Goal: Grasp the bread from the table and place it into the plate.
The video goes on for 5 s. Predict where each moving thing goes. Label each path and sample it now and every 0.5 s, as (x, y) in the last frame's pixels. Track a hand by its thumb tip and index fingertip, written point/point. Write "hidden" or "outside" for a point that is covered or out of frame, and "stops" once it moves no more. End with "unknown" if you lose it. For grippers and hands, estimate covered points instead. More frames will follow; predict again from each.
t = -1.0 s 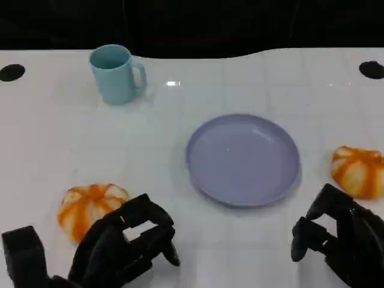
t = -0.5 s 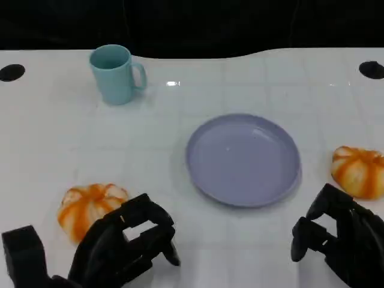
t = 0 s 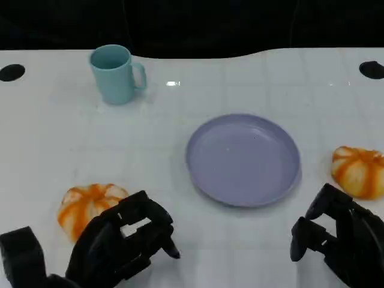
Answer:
orange-striped bread roll: (94, 214) (94, 214) (94, 214) (94, 214) (94, 214) (94, 214) (96, 212) (100, 208) (106, 201) (118, 176) (141, 152)
left robot hand: (178, 257)/(171, 222) (162, 253)/(167, 199) (146, 250)/(163, 176) (126, 245)/(151, 162) (108, 248)/(131, 173) (96, 244)/(116, 183) (95, 238)/(111, 191) (102, 231)/(112, 194) (117, 221)/(119, 191) (130, 199)/(130, 170) (150, 175)/(150, 145)

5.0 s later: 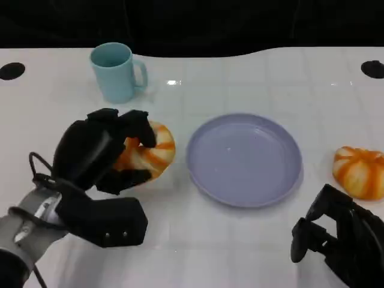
orange-striped bread roll: (141, 152) (176, 135) (220, 133) (241, 133) (229, 148) (224, 157) stops
left robot hand: (150, 175)/(150, 145) (182, 158)/(187, 125) (223, 155)/(230, 124) (242, 154)/(251, 125) (239, 159)/(255, 116) (236, 165)/(256, 110) (223, 171)/(241, 112) (203, 189)/(209, 139) (185, 226)/(173, 192) (182, 257)/(163, 217) (178, 262)/(158, 221)

